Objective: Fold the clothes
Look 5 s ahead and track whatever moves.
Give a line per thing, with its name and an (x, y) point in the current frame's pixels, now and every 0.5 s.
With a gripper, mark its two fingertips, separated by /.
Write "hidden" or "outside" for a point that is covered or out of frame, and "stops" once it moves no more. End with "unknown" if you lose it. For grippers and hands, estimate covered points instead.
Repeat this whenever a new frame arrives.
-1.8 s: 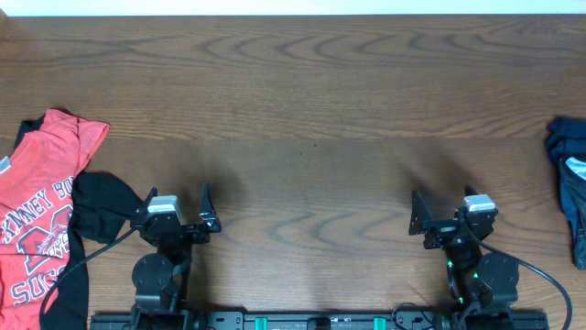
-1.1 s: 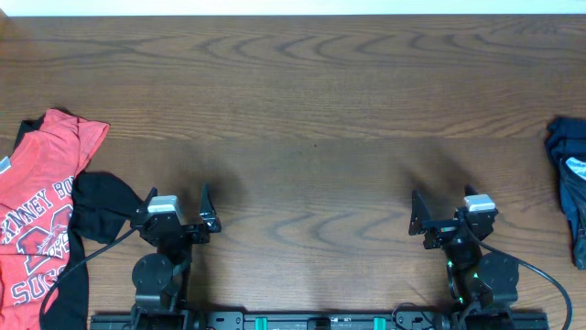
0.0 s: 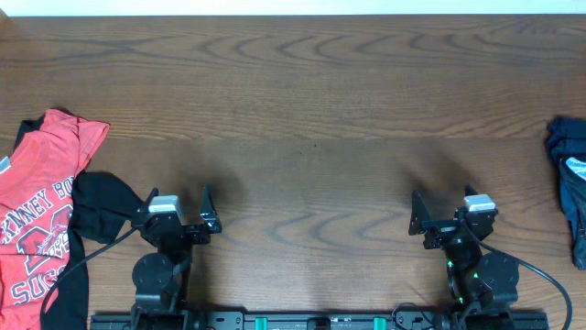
robot's left gripper: (160, 190)/(207, 186) (153, 179)/(204, 174) (178, 173)/(225, 170) (144, 169)/(189, 151) (47, 193)/(79, 151) (34, 237)/(51, 198) (4, 260)/(15, 225) outside/(16, 224) outside outside outside

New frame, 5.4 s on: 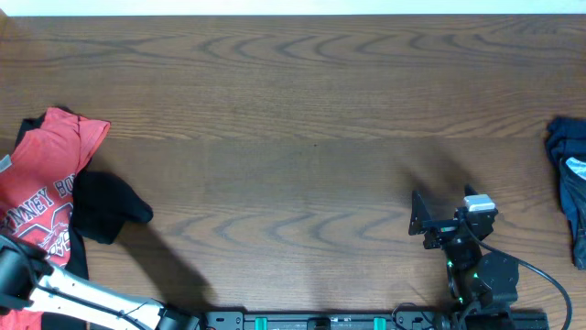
red soccer T-shirt: (38, 215) (44, 188) (98, 164) (152, 139) stops
robot's left gripper: (2, 257)/(2, 256) (5, 141)/(5, 140) (88, 83)/(90, 81) (170, 65)/(177, 63) (144, 102)/(177, 90) (164, 123)/(194, 113) (183, 132)/(190, 130) (185, 128)/(186, 128) (183, 125)/(184, 125) (184, 81)/(185, 81) (195, 90)/(228, 83)

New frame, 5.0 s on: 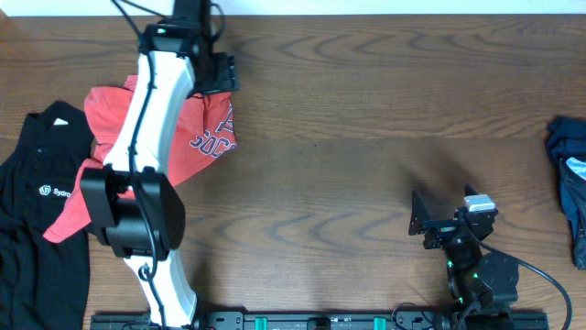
red soccer T-shirt: (152, 139) (152, 139) (153, 142) (177, 143) (250, 144) (311, 146) (319, 146) stops
robot's left gripper: (195, 90)/(228, 83) (181, 108)/(211, 100) (207, 108)/(208, 108) (279, 77)/(281, 77) (371, 97)/(372, 97) (380, 104)/(425, 125) (229, 83)/(277, 82) (172, 149)/(220, 145) (192, 178)/(240, 173) (218, 172)/(252, 161) (217, 166)/(241, 153)
robot's right gripper: (414, 191)/(462, 185) (414, 191)/(462, 185) (414, 191)/(462, 185) (414, 191)/(462, 185) (414, 191)/(462, 185) (414, 191)/(462, 185) (414, 191)/(462, 185) (415, 189)/(464, 183) (405, 214)/(449, 210) (371, 195)/(406, 198) (352, 210)/(390, 201)

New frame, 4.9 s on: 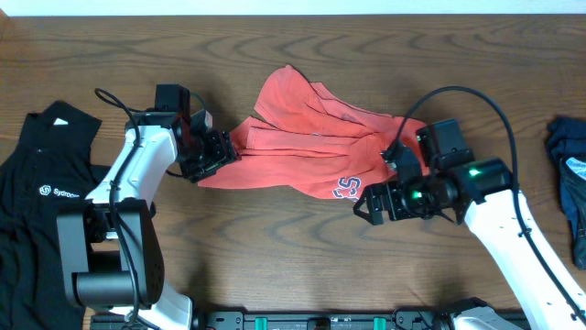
red soccer T-shirt: (319, 146) (319, 146) (319, 145) (317, 146) (307, 151) (306, 151) (306, 151) (306, 150) (312, 139) (324, 115) (330, 104)
robot's left gripper: (217, 171)/(240, 157) (218, 174)/(242, 158) (230, 169)/(231, 169) (218, 157)/(219, 157) (206, 176)/(207, 176) (207, 179)/(208, 178) (207, 178)/(208, 178) (206, 178)/(207, 177) (195, 149)/(196, 149) (136, 92)/(137, 92) (113, 76)/(114, 76)
robot's right gripper: (355, 210)/(392, 204) (353, 209)/(393, 198) (357, 207)/(397, 196) (361, 193)/(395, 184) (354, 182)/(395, 178) (386, 162)/(421, 170) (383, 159)/(406, 164) (383, 156)/(383, 156) (428, 98)/(428, 98) (523, 33)/(523, 33) (567, 35)/(567, 35)

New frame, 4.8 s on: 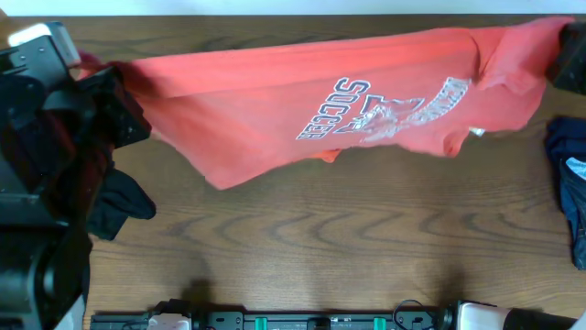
red soccer T-shirt: (331, 99) (326, 114) (332, 82) (329, 47) (326, 51) (329, 83) stops
robot's left gripper: (113, 74)/(115, 73) (116, 84)/(117, 83) outside outside outside (202, 32)/(217, 26) (218, 93)/(236, 85) (223, 112)/(243, 102) (202, 111)/(220, 99) (218, 106)/(236, 94) (222, 100)/(239, 88)
robot's right gripper: (568, 30)/(568, 30) (564, 40)/(564, 40) outside outside (446, 11)/(446, 11) outside outside outside outside stops

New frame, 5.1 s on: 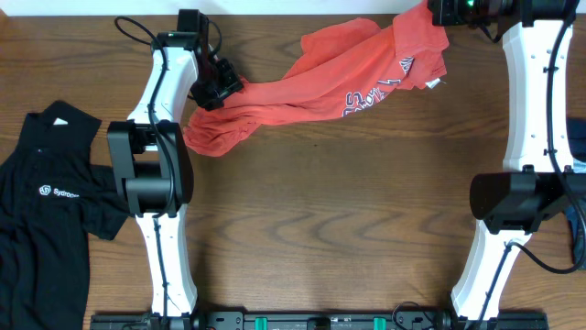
red soccer T-shirt: (329, 82) (329, 82) (329, 82) (328, 80) (316, 61) (316, 58) (327, 127) (310, 124) (372, 32) (343, 41) (322, 57)
robot's left gripper: (223, 103)/(241, 91) (218, 109)/(236, 97) (224, 99)/(228, 96) (225, 97)/(226, 96) outside (86, 5)/(87, 4) outside outside outside (121, 21)/(134, 10) (151, 58)/(167, 45)
robot's right gripper: (431, 3)/(431, 3) (430, 4)/(430, 4) (430, 6)/(430, 6) (431, 4)/(431, 4) outside outside outside outside outside outside (431, 32)/(440, 36)

